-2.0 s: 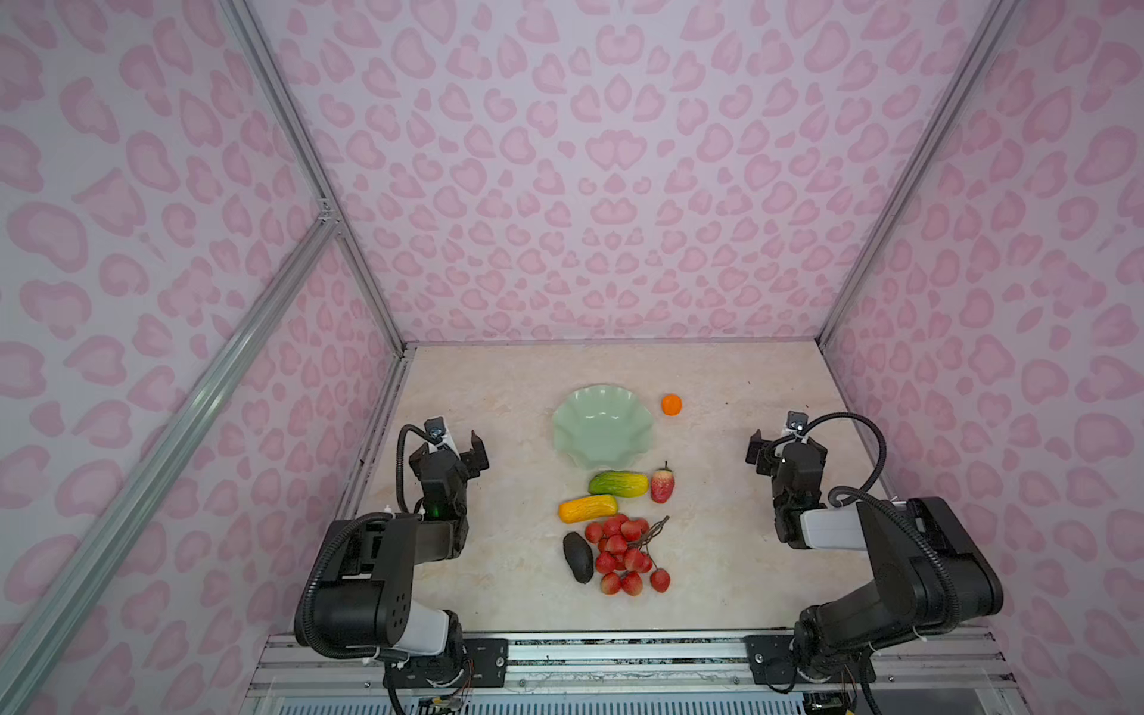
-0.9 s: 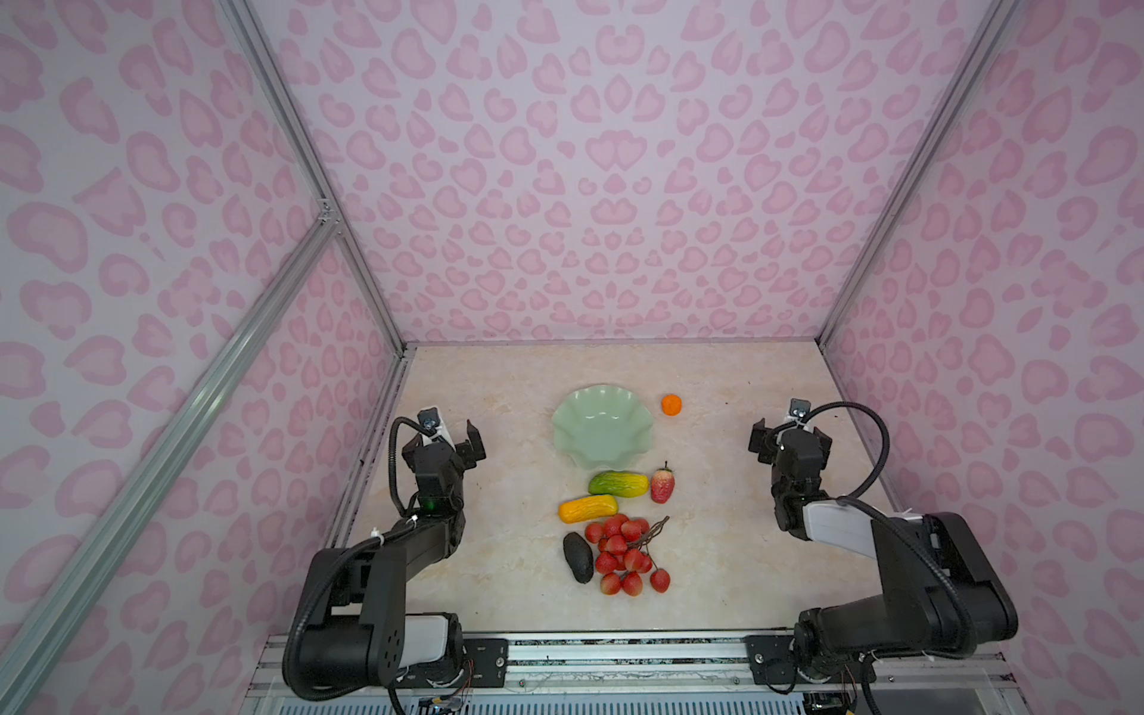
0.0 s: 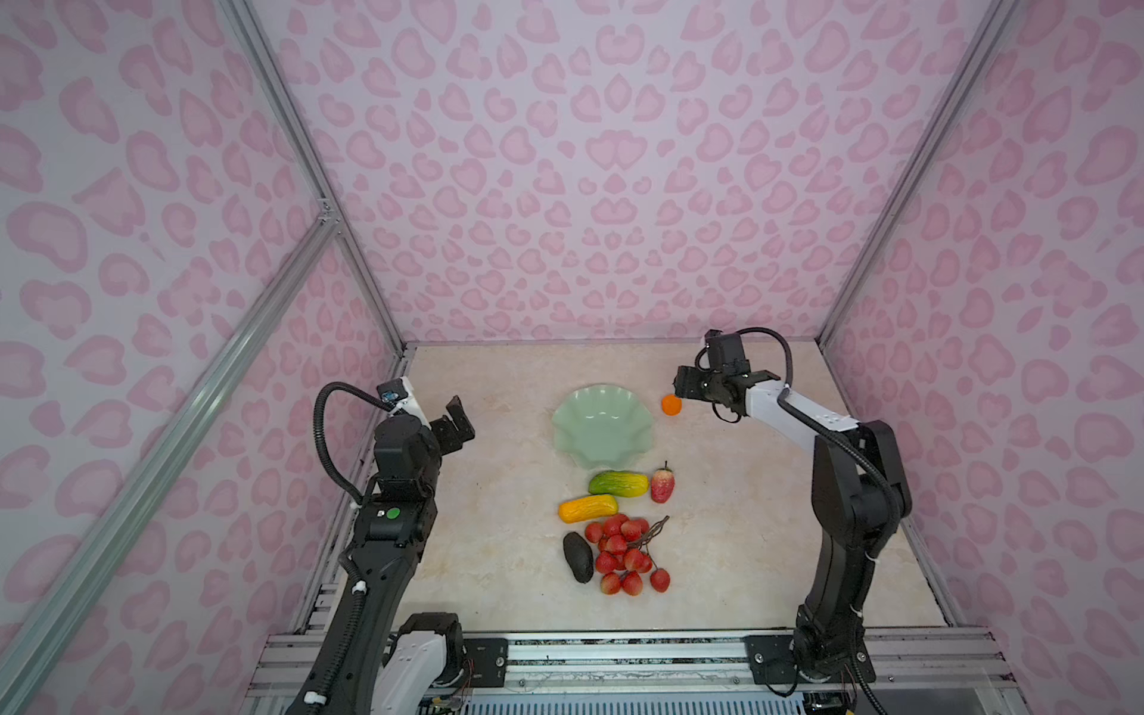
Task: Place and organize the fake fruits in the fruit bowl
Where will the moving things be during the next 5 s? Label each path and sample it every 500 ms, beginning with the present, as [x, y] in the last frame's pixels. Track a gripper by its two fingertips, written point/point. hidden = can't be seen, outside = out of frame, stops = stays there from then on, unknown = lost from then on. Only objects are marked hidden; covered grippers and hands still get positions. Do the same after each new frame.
small orange: [670, 404] [674, 406] hidden hidden hidden [622, 429] stops
dark avocado: [577, 556] [577, 556] [577, 556] [577, 556] [577, 556] [578, 556] [579, 555] [573, 535] [574, 473] [597, 440] [606, 431]
robot's left gripper: [407, 416]/[457, 399] [400, 417]/[450, 400] [398, 419]/[449, 402] [400, 420]/[449, 402] [414, 422]/[463, 405] [508, 481]/[544, 473] [553, 546]/[591, 543] [561, 538]/[583, 538] [567, 431]/[591, 433] [585, 419]/[612, 423] [582, 381]/[617, 384]
robot's right gripper: [675, 382]/[708, 386] [663, 399]/[684, 401] [674, 386]/[687, 387] [603, 412]/[616, 409] [590, 426]/[616, 420] [629, 398]/[672, 394] [675, 408]/[718, 412] [682, 413]/[725, 419] [681, 449]/[720, 454] [663, 478]/[698, 482] [651, 477]/[675, 480]

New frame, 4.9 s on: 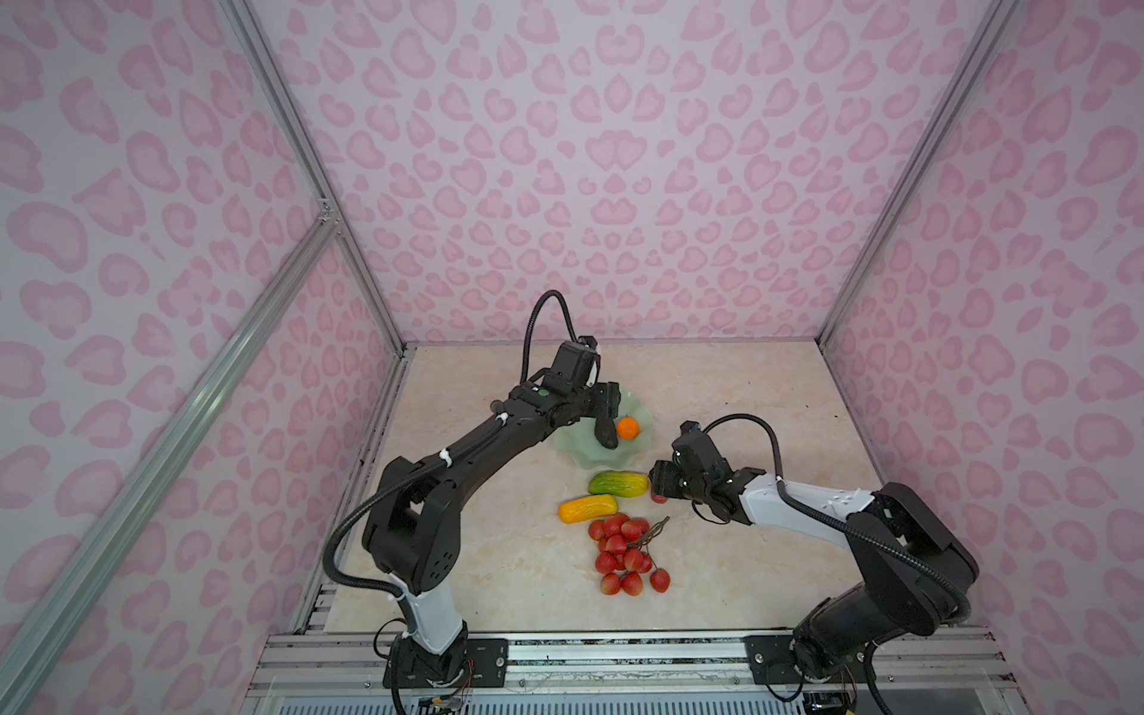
red apple: [660, 484] [676, 475] [615, 420] hidden [583, 434] [583, 434] [583, 434] hidden hidden hidden [583, 440]
yellow oblong fruit: [588, 508] [588, 508] [588, 508] [588, 508] [590, 508] [595, 504] [592, 499] [600, 456] [610, 440] [613, 450] [611, 450]
robot's left gripper: [587, 394]/[620, 397] [536, 428]/[575, 431] [523, 489]/[559, 491] [522, 498]/[558, 500] [550, 492]/[585, 504] [573, 492]/[605, 510] [579, 505]/[594, 514] [575, 467]/[590, 477] [605, 432]/[618, 442] [599, 433]/[623, 451] [575, 386]/[610, 401]
robot's right gripper: [651, 475]/[679, 478] [668, 466]/[681, 467] [606, 412]/[619, 410] [571, 435]/[586, 430] [592, 415]/[628, 407] [654, 414]/[692, 414] [664, 412]/[702, 414] [663, 411]/[699, 414] [678, 438]/[715, 440] [672, 446]/[707, 447] [634, 468]/[661, 458]

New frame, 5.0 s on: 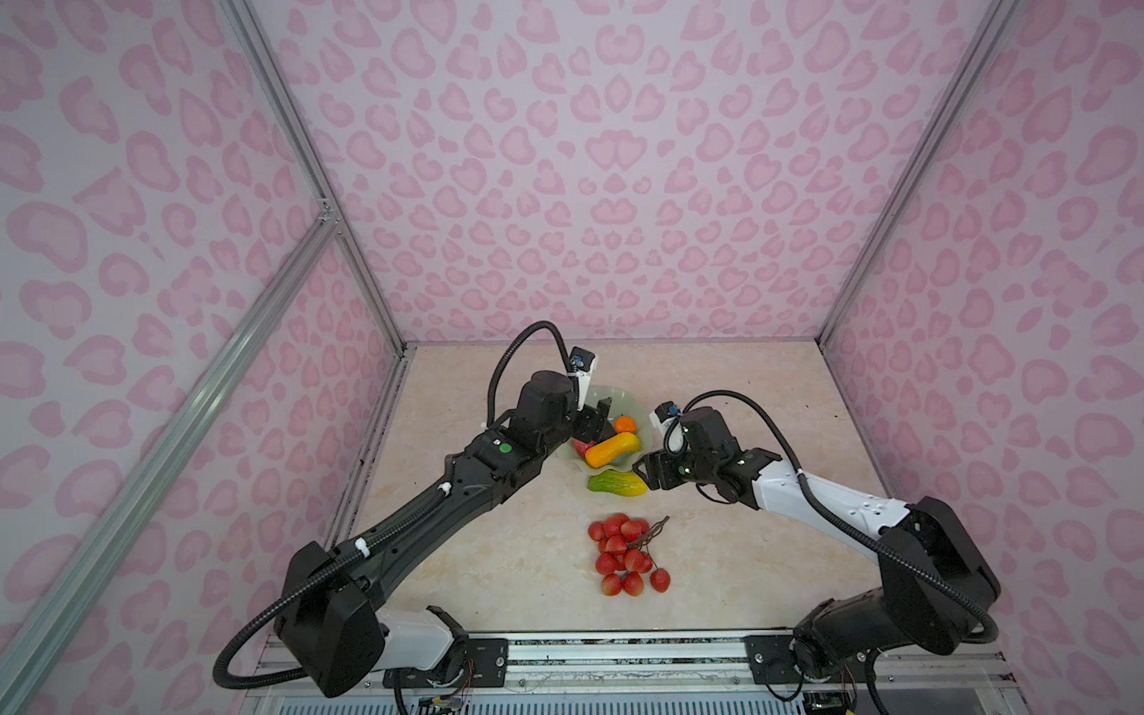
green-yellow oblong fruit: [618, 483] [611, 484] [599, 484] [587, 487] [576, 480] [573, 444] stops
bunch of red fruits on a stem: [626, 554] [626, 554] [626, 554] [626, 554] [626, 554] [626, 554] [626, 554] [626, 554] [626, 554] [626, 556] [614, 506]
robot's left gripper: [575, 386]/[610, 401] [500, 431]/[543, 433] [482, 440]/[526, 438] [479, 443]/[524, 441] [475, 446]/[519, 443] [462, 446]/[508, 442] [502, 443]/[544, 446] [596, 463]/[627, 481] [650, 509]/[674, 532] [661, 522]/[669, 530] [644, 478]/[646, 480]
robot's right gripper: [634, 468]/[661, 458] [622, 490]/[644, 477] [604, 496]/[624, 480] [588, 502]/[605, 485] [581, 501]/[585, 496] [576, 448]/[584, 442] [582, 440]/[600, 430] [656, 418]/[687, 417] [686, 418]/[717, 424] stops

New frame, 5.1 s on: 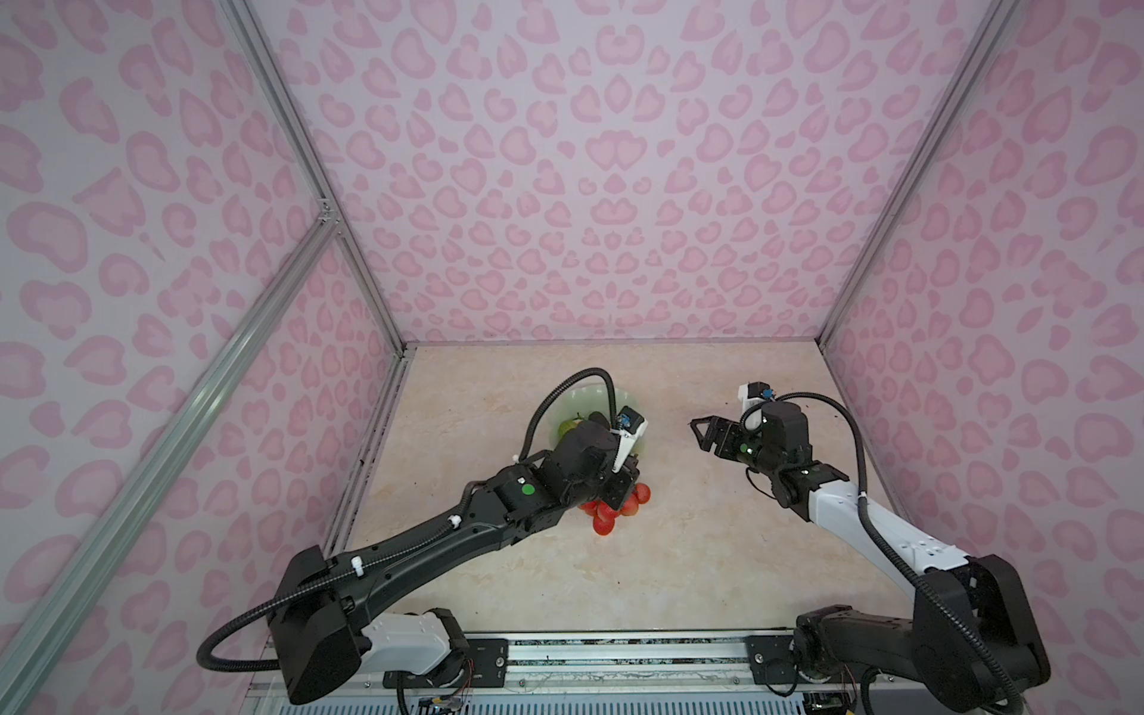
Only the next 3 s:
bunch of red fruits on a stem: [611, 493] [604, 457] [596, 421] stops
robot's left gripper: [633, 460]/[636, 462] [605, 385]/[608, 386] [610, 375]/[612, 375] [594, 366]/[624, 375] [522, 361]/[571, 371] [425, 458]/[473, 447] [427, 446]/[471, 436]
robot's right gripper: [693, 423]/[723, 431] [701, 420]/[732, 429] [717, 427]/[750, 438] [719, 425]/[753, 436] [727, 422]/[766, 433] [757, 442]/[804, 451] [756, 436]/[804, 442]

